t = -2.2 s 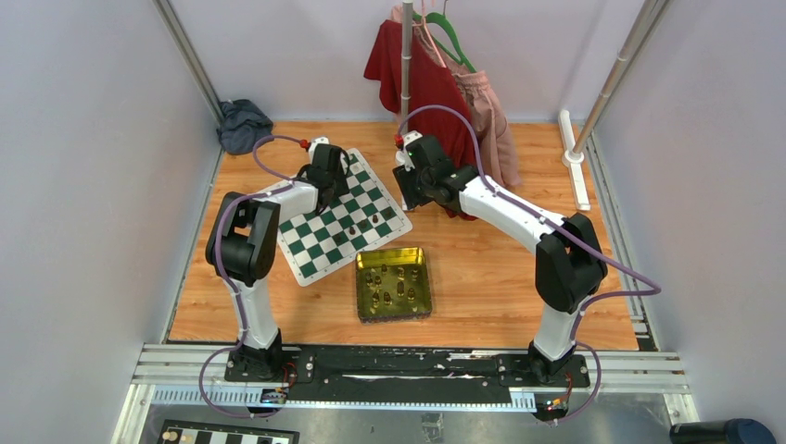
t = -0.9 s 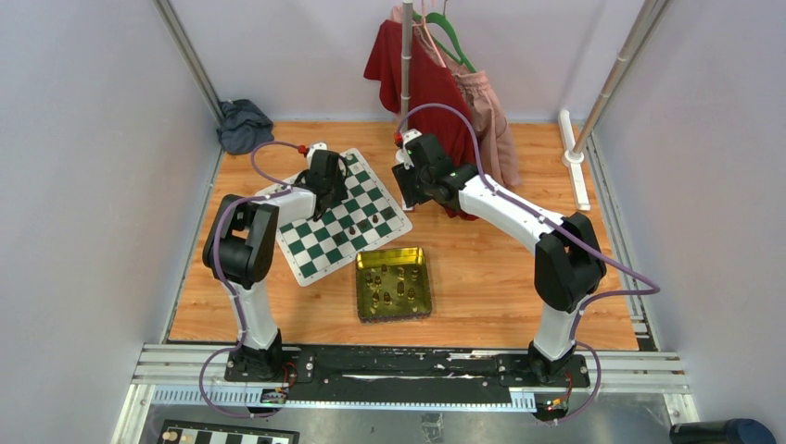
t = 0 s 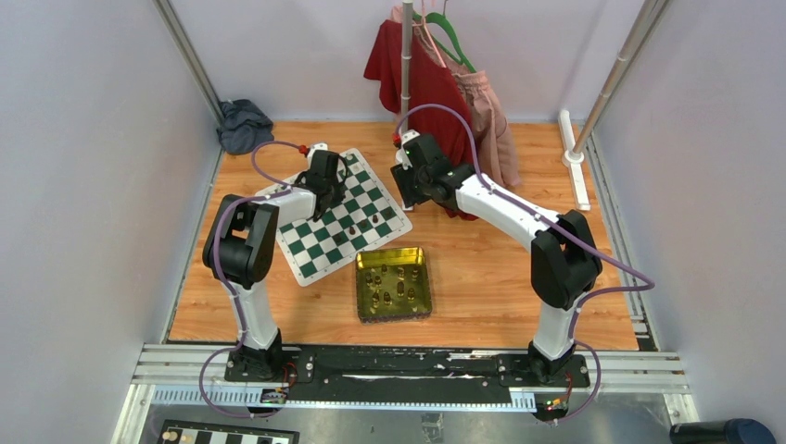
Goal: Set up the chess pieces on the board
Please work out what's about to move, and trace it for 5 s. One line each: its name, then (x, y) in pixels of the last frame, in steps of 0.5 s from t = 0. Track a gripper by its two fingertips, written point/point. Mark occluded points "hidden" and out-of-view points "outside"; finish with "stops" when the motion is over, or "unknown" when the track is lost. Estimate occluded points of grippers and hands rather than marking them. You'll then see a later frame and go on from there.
robot's left gripper: (329, 194)/(335, 192) (330, 194)/(333, 193) (316, 201)/(320, 200) (315, 225)/(319, 223) (319, 239)/(322, 238) (322, 244)/(325, 242) (325, 238)/(329, 237) (324, 238)/(328, 237) (323, 240)/(327, 239) (319, 243)/(329, 240) (314, 236)/(329, 232)

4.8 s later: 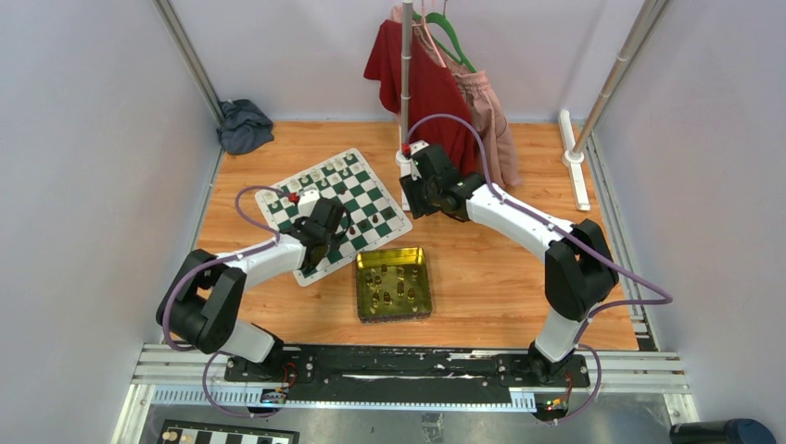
robot's left gripper: (317, 244)/(329, 240) (309, 211)/(337, 203) (330, 196)/(349, 192) (332, 191)/(350, 186) (334, 189)/(349, 185) (334, 186)/(348, 183) (336, 188)/(348, 184) (337, 186)/(345, 184) (339, 185)/(342, 184) (334, 190)/(337, 189) (315, 210)/(319, 209)
robot's right gripper: (412, 209)/(427, 203) (412, 206)/(426, 200) (422, 194)/(437, 189) stops

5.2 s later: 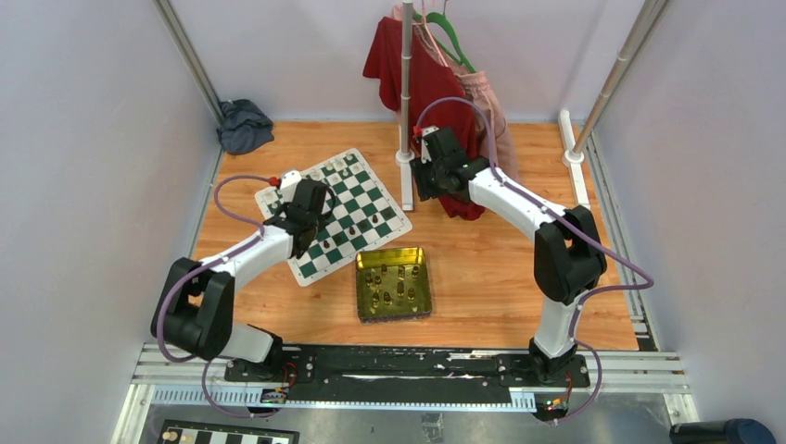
robot's left gripper: (311, 220)/(314, 219) (310, 241)/(313, 240) (306, 247)/(309, 246) (307, 248)/(311, 246) (308, 246)/(311, 244) (308, 245)/(312, 243) (308, 245)/(312, 243) (309, 244)/(312, 242) (310, 243)/(313, 241) (308, 245)/(316, 240) (300, 245)/(316, 237)

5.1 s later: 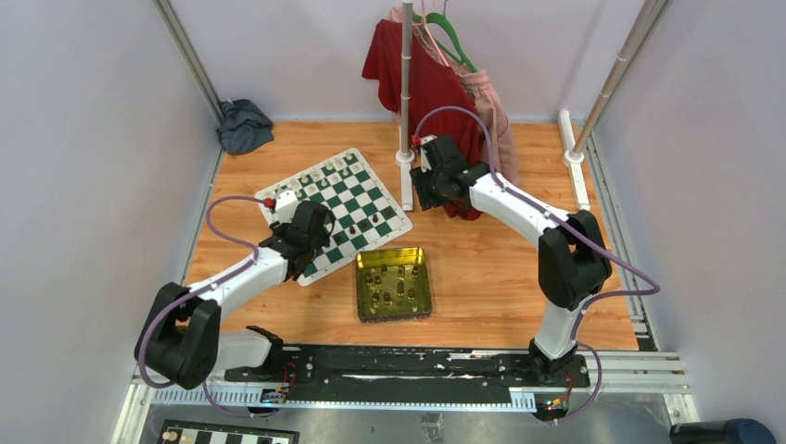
robot's left gripper: (297, 243)/(317, 233) (285, 239)/(317, 221) (280, 244)/(313, 227) (301, 249)/(335, 242) (334, 246)/(368, 251) (352, 249)/(383, 262) (357, 257)/(382, 268) (360, 267)/(382, 278) stops
robot's right gripper: (421, 204)/(435, 198) (411, 207)/(427, 198) (405, 238)/(420, 227) (423, 251)/(439, 240) (439, 251)/(457, 243) (449, 249)/(467, 242) (457, 248)/(476, 242) (459, 250)/(476, 245) stops

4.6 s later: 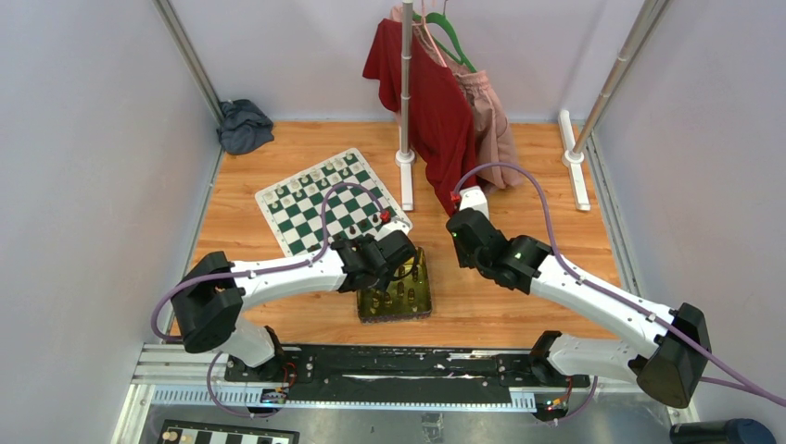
robot's left gripper: (365, 268)/(381, 276) (364, 268)/(378, 275) (363, 267)/(376, 272) (365, 269)/(375, 273) (366, 270)/(374, 274) (365, 272)/(373, 275) (367, 273)/(370, 275) (370, 265)/(373, 266) (367, 241)/(370, 242) (352, 225)/(355, 226) (354, 232)/(357, 233)
robot's right gripper: (463, 248)/(474, 245) (464, 247)/(474, 244) (466, 245)/(475, 243) (467, 246)/(476, 244) (468, 246)/(477, 243) (467, 244)/(476, 242) (468, 246)/(477, 244) (469, 245)/(478, 243) (469, 244)/(477, 241) (461, 231)/(470, 228) (458, 231)/(467, 229)

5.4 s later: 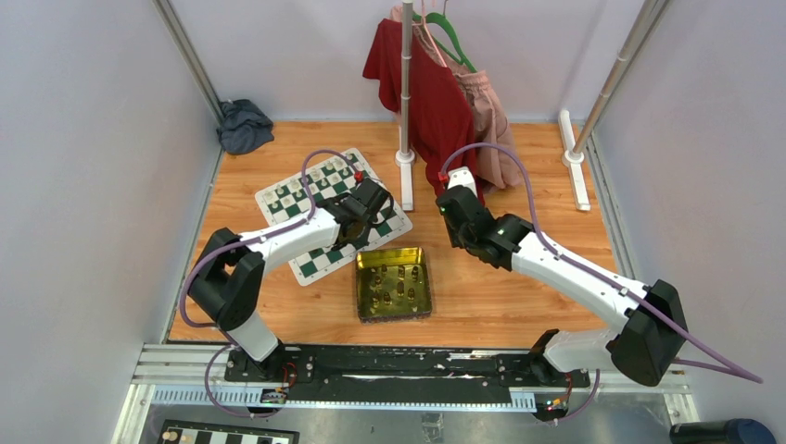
robot's left gripper: (352, 235)/(355, 236) (353, 236)/(356, 236) (353, 235)/(357, 235) (353, 234)/(356, 235) (352, 233)/(355, 234) (353, 233)/(356, 234) (352, 233)/(359, 235) (349, 232)/(362, 236) (340, 219)/(360, 223) (328, 229)/(352, 233) (329, 240)/(353, 244)
robot's right gripper: (457, 229)/(466, 226) (457, 229)/(466, 226) (458, 228)/(466, 225) (457, 227)/(466, 225) (456, 225)/(465, 223) (455, 223)/(464, 221) (455, 224)/(464, 221) (455, 224)/(463, 222) (445, 234)/(456, 231) (428, 253)/(439, 249) (422, 257)/(432, 254)

